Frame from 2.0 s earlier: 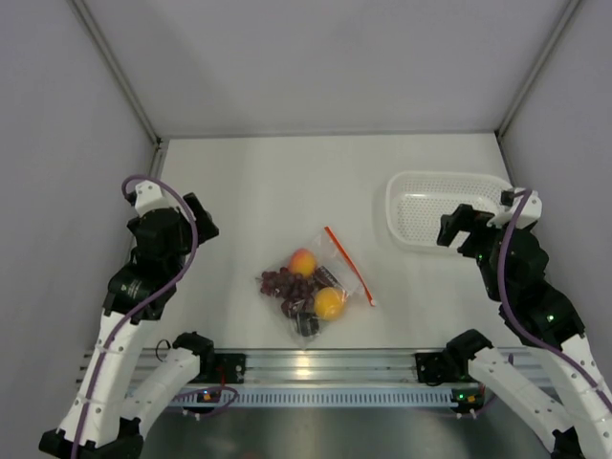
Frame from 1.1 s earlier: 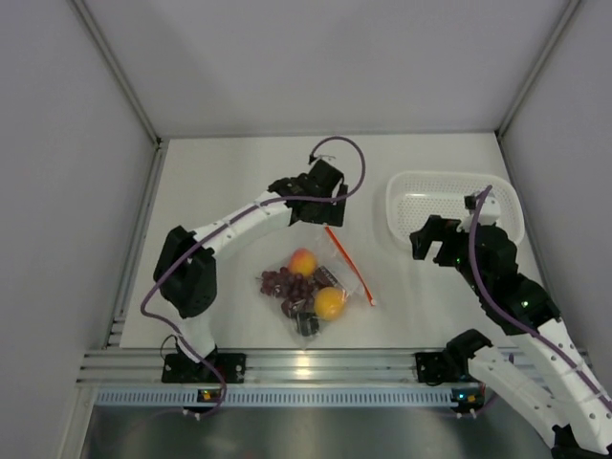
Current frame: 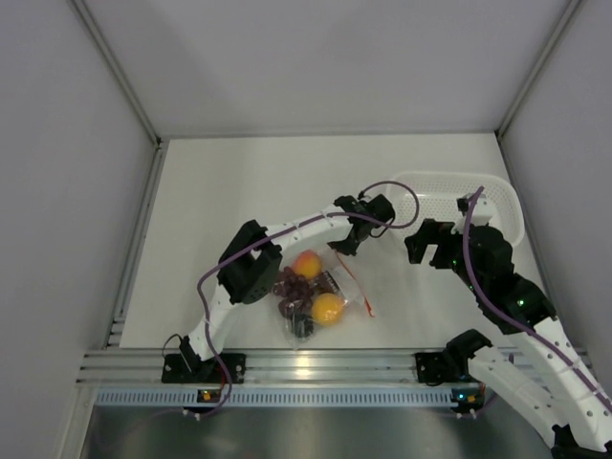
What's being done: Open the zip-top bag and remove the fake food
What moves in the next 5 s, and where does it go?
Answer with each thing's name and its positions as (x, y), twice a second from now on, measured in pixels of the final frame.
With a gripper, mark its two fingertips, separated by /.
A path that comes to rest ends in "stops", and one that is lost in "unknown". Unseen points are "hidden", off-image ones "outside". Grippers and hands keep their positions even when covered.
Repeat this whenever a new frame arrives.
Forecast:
clear zip-top bag with orange seal: (318, 291) (315, 283) (310, 267) (303, 248) (298, 237) (296, 232) (303, 236) (311, 243) (314, 249) (316, 253) (322, 261)
dark red fake apple: (292, 307) (295, 301) (296, 288) hidden hidden hidden (314, 266) (315, 269) (318, 272) (321, 271) (324, 278)
yellow-orange fake fruit: (327, 309) (328, 298) (324, 283) (316, 268) (311, 259) (308, 256) (323, 260) (335, 267) (338, 270) (345, 265) (347, 270)
fake peach: (307, 265) (302, 256) (291, 243) hidden hidden hidden (289, 241) (290, 243) (291, 249) (292, 257) (292, 265)
bunch of purple fake grapes: (292, 284) (289, 279) (285, 268) (288, 256) (288, 250) (286, 246) (295, 253) (304, 262) (307, 266) (313, 269) (315, 277)
dark purple fake fruit: (301, 326) (307, 317) (311, 300) hidden hidden hidden (338, 278) (339, 280) (339, 283) hidden hidden
robot's left gripper: (331, 247)/(335, 250) (326, 240)/(326, 240) (304, 206)/(304, 205) (281, 201)/(281, 201) (269, 191)/(270, 191) (273, 187)/(273, 187) (267, 195)/(275, 191) (296, 189)/(327, 207) (332, 212)/(338, 244) (331, 236)/(332, 237) (330, 239)/(330, 239)
robot's right gripper: (407, 238)/(443, 238) (402, 239)/(437, 239) (382, 243)/(412, 240) (355, 251)/(368, 241) (333, 260)/(344, 246) (330, 254)/(332, 251) (335, 238)/(337, 237) (341, 244)/(342, 242) (348, 245)/(349, 243) (347, 247)/(351, 242) (354, 258)/(369, 239)

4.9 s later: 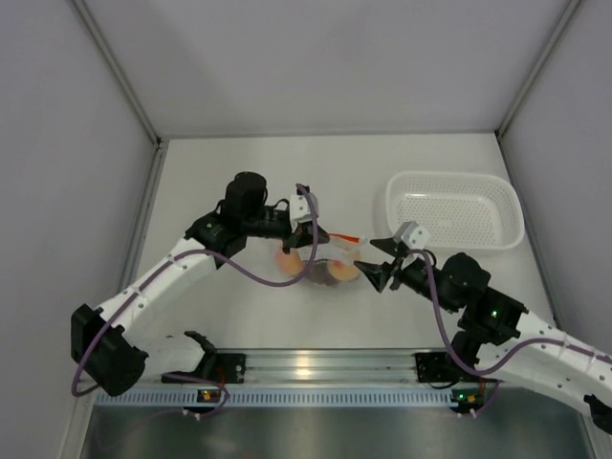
clear zip-top bag with orange seal: (319, 257) (328, 270) (329, 271) (330, 276) (332, 278) (332, 278) (334, 278) (338, 271) (353, 269) (359, 266) (358, 267)
dark red fake apple: (322, 273) (330, 289) (332, 289) (337, 294) (339, 295) (340, 296) (341, 296) (352, 290) (360, 289) stops
yellow-orange fake fruit: (344, 266) (354, 282) (356, 284) (359, 288) (360, 290) (361, 290) (363, 289) (374, 278) (382, 278) (384, 282) (384, 283)
fake peach: (290, 261) (298, 274) (302, 271) (309, 276) (311, 278) (311, 278) (312, 279) (320, 282) (330, 276) (334, 269) (336, 270)
bunch of purple fake grapes: (315, 272) (319, 289) (323, 288) (328, 293) (330, 295) (330, 296) (332, 296) (345, 291) (353, 290) stops
dark purple fake fruit: hidden (364, 296) (368, 296) (375, 300) (377, 303) (377, 303) (379, 301) (389, 286) (400, 289) (398, 298) (400, 299)
robot's left gripper: (329, 238)/(329, 239) (332, 242)/(332, 243) (332, 245)/(331, 246) (333, 235)/(331, 250) (349, 237)/(344, 258) (355, 247)/(353, 255) (354, 250)/(354, 251) (334, 238)/(334, 240) (323, 238)/(323, 239) (301, 224)/(302, 225) (297, 220)/(300, 230)
robot's right gripper: (355, 259)/(369, 241) (351, 256)/(362, 240) (353, 255)/(353, 253) (343, 251)/(344, 250) (344, 255)/(345, 254) (345, 256)/(345, 255) (348, 255)/(349, 254) (364, 248)/(365, 247) (376, 243)/(377, 242) (385, 244)/(386, 244) (386, 247)/(386, 246)

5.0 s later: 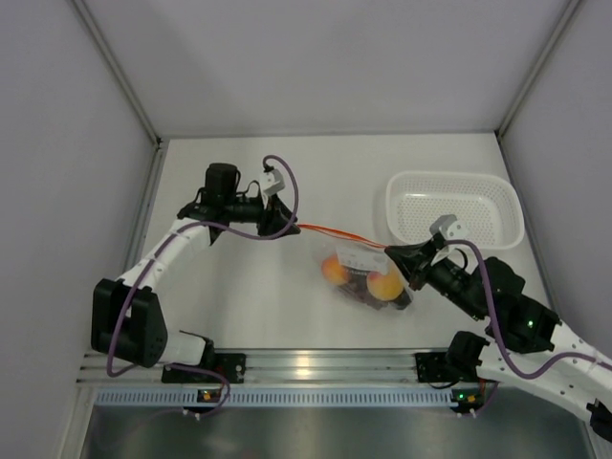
clear zip-top bag with orange seal: (358, 267) (357, 270) (357, 271) (356, 273) (334, 250) (283, 195) (294, 220) (295, 225) (293, 223) (293, 225) (302, 227)
dark red fake apple: (362, 289) (361, 292) (360, 293) (360, 294) (347, 278) hidden (306, 232) (305, 230) (304, 227) (309, 234) (313, 236)
yellow-orange fake fruit: (384, 283) (383, 286) (381, 288) (381, 288) (369, 266) hidden (300, 211) (299, 210) (296, 209) (300, 212) (307, 214)
fake peach: (336, 270) (334, 273) (333, 273) (332, 273) (321, 267) (281, 222) (288, 245) (288, 249) (284, 247) (278, 244) (284, 248)
bunch of purple fake grapes: (355, 288) (353, 290) (352, 291) (352, 292) (339, 280) (272, 229) (270, 240) (269, 243) (266, 244) (266, 245) (271, 246)
dark purple fake fruit: (400, 299) (399, 300) (398, 301) (397, 301) (369, 283) hidden (274, 221) (273, 222) (272, 223) (278, 223) (284, 227)
robot's left gripper: (297, 220)/(300, 230) (323, 213)/(325, 235) (331, 221)/(331, 242) (336, 241)/(336, 243) (320, 209)/(321, 209) (281, 180)/(281, 180) (312, 203)/(313, 203) (328, 209)/(329, 209) (318, 201)/(318, 201) (276, 187)/(277, 187) (297, 196)/(297, 196)
robot's right gripper: (386, 247)/(386, 246) (377, 255)/(377, 255) (374, 257)/(374, 256) (372, 256)/(373, 255) (363, 256)/(373, 245) (352, 239)/(379, 229) (359, 226)/(381, 231) (337, 229)/(358, 240) (318, 227)/(336, 236) (354, 232)/(369, 237) (350, 227)/(364, 227)

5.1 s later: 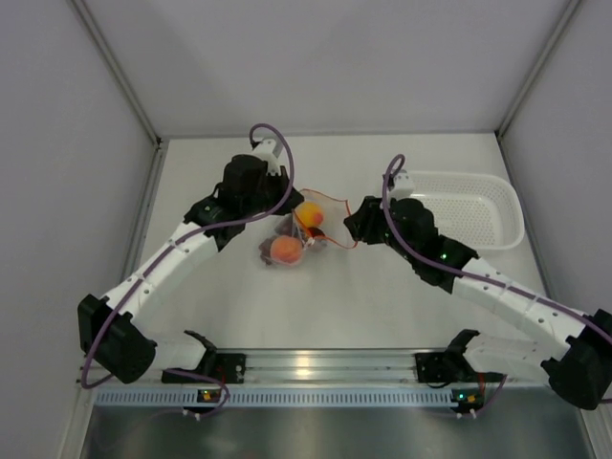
fake peach: (286, 250) (287, 251) (287, 253) (290, 255) (292, 259) (287, 259) (286, 260) (284, 261) (278, 256) (272, 251) (273, 250)
bunch of purple fake grapes: (273, 247) (274, 247) (275, 247) (276, 248) (276, 248) (273, 248) (271, 248) (269, 247) (263, 244) (259, 240) (259, 240)
robot's left gripper: (301, 198)/(301, 198) (308, 203)/(309, 203) (314, 208)/(314, 208) (313, 209)/(313, 209) (311, 217)/(311, 217) (311, 221)/(312, 221) stops
robot's right gripper: (345, 219)/(358, 218) (315, 232)/(323, 228) (308, 236)/(315, 230) (304, 243)/(318, 233) (309, 247)/(326, 240) (304, 247)/(319, 241) (309, 247)/(319, 243) (310, 246)/(318, 242) (294, 252)/(315, 242) (288, 246)/(307, 237) (295, 247)/(310, 239)

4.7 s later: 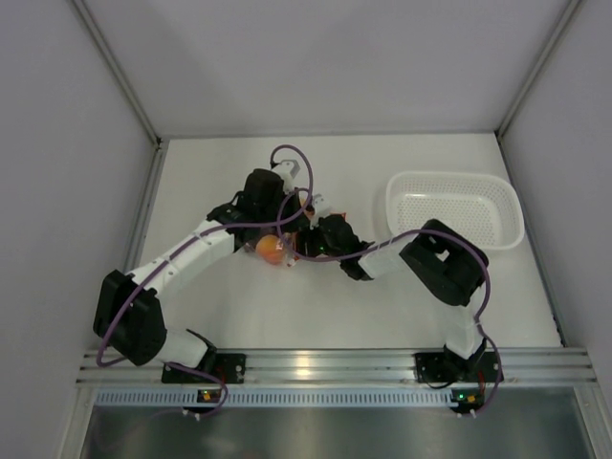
clear zip-top bag with orange seal: (293, 232) (295, 235) (295, 236) (296, 237) (296, 237) (296, 237) (296, 237) (299, 236) (301, 236) (307, 236) (306, 238)
dark red fake apple: (302, 240) (309, 240) (319, 230) (366, 198) hidden hidden (413, 199) (408, 201) stops
yellow-orange fake fruit: (304, 211) (308, 220) (307, 222) (306, 223) (305, 224) (305, 225) (305, 225) (309, 230) (313, 232) stops
fake peach: (271, 249) (274, 251) (277, 252) (277, 252) (276, 252) (275, 252) (275, 252) (280, 253) (286, 255) (298, 261) (301, 263)
bunch of purple fake grapes: (258, 239) (260, 241) (260, 242) (260, 243) (260, 243) (260, 243) (259, 243) (264, 246) (270, 249) (282, 262) (282, 266)
robot's right gripper: (289, 243)/(304, 235) (302, 247)/(317, 239) (314, 238)/(330, 229) (361, 206)/(381, 204) (404, 194)/(424, 197) (396, 202)/(429, 206) (359, 205)/(386, 203) (311, 230)/(327, 222) (309, 231)/(327, 221) (304, 229)/(323, 217) (301, 234)/(326, 219)

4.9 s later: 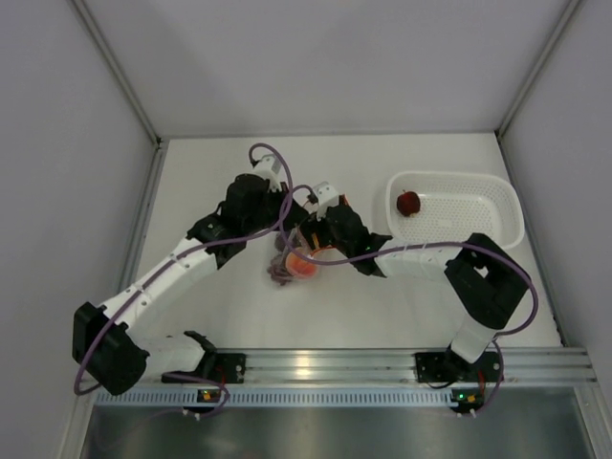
clear zip-top bag with orange seal: (307, 238) (301, 239) (300, 240) (310, 242) (321, 245) (324, 247) (322, 239) stops
yellow-orange fake fruit: (316, 234) (311, 233) (315, 236) (327, 239) (334, 242) (330, 241) (325, 230) (324, 223) (331, 216) (366, 194) (428, 209)
fake peach: (301, 263) (298, 262) (299, 262) (309, 264) (317, 269) (318, 273) (323, 264) stops
bunch of purple fake grapes: (283, 267) (276, 263) (274, 262) (287, 263) (297, 268) (304, 270) (309, 264) (308, 262) stops
dark purple fake fruit: (285, 241) (277, 239) (277, 238) (293, 241) (304, 244) hidden hidden hidden hidden hidden hidden
robot's left gripper: (307, 214)/(307, 214) (308, 218)/(308, 218) (308, 221)/(308, 221) (325, 226)/(325, 226) (334, 223)/(334, 223) (306, 224)/(306, 224) (310, 220)/(311, 220) (311, 219)/(312, 219) (310, 221)/(310, 221) (306, 224)/(307, 224) (304, 221)/(304, 221)
robot's right gripper: (301, 232)/(325, 218) (299, 233)/(323, 219) (302, 234)/(323, 222) (316, 242)/(338, 230) (321, 245)/(344, 236) (317, 248)/(339, 238) (313, 236)/(335, 223) (311, 232)/(334, 217) (323, 225)/(348, 211) (355, 201)/(384, 194) (422, 201)/(450, 207)

